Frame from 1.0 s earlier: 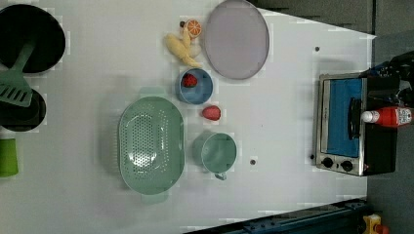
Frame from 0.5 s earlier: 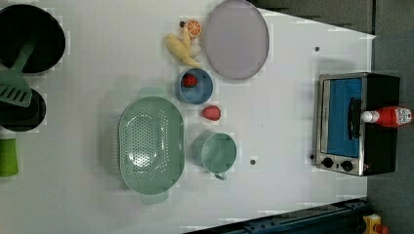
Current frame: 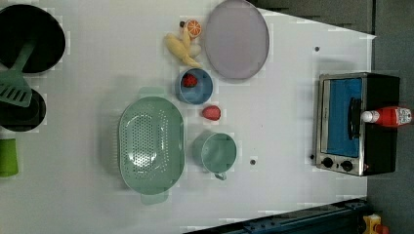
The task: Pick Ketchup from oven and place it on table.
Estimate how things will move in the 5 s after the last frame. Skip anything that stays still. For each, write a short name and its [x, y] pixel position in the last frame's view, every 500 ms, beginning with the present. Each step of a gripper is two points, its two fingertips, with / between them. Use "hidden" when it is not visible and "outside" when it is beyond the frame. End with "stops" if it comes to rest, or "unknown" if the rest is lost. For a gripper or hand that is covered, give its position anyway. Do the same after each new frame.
red ketchup bottle: [389, 116] [389, 116] [389, 116] [389, 116] [393, 116] [398, 115] [404, 115] [395, 106] [383, 95] [349, 98] [304, 112]
black robot gripper: outside [409, 98]/[405, 121] [404, 99]/[401, 120] [399, 104]/[398, 126] [399, 105]/[399, 128] [402, 104]/[402, 128] [404, 103]/[405, 127] [391, 93]/[399, 118] [372, 80]/[389, 106] [334, 82]/[357, 107] [292, 100]/[312, 121]

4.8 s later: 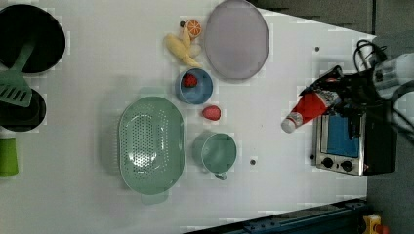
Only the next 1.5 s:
red ketchup bottle: [312, 107] [291, 120] [270, 128] [265, 126]
black robot gripper: [299, 94]/[322, 116] [282, 109]/[299, 128] [263, 117]/[279, 137] [281, 99]/[295, 123]

